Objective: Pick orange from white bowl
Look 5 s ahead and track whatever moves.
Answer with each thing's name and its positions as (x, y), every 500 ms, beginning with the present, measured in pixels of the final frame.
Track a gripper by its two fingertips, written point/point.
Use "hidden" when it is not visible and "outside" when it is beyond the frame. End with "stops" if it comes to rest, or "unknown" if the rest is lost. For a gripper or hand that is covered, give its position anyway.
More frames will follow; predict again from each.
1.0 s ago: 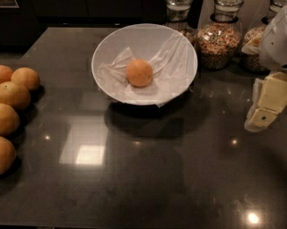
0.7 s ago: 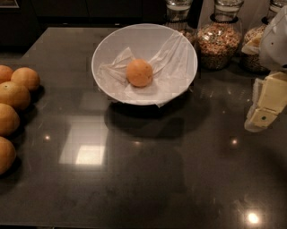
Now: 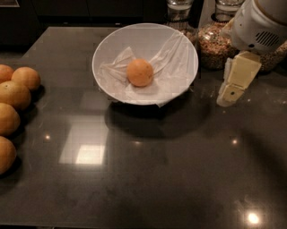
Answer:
robot gripper: (222, 104)/(221, 34) (209, 96)/(208, 28) (196, 88)/(196, 22) (181, 84)/(185, 24) (166, 80)/(174, 25) (154, 79)/(167, 28) (151, 81)/(166, 35) (148, 81)/(163, 36) (142, 81)/(156, 32) (141, 81)/(154, 33) (140, 80)/(152, 34)

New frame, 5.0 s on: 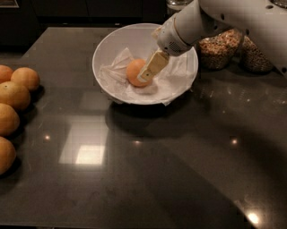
orange: (139, 73) (139, 73) (139, 73) (139, 73) (139, 73) (139, 73) (139, 73) (141, 71) (146, 68) (155, 61) (162, 53)
robot gripper: (140, 80)/(152, 34) (139, 81)/(150, 37) (138, 82)/(148, 43) (137, 83)/(146, 46) (136, 87)/(144, 51) (135, 88)/(143, 56) (134, 85)/(141, 58) (135, 83)/(142, 59) (141, 80)/(147, 56) (150, 73)/(156, 47) (157, 67)/(161, 39)

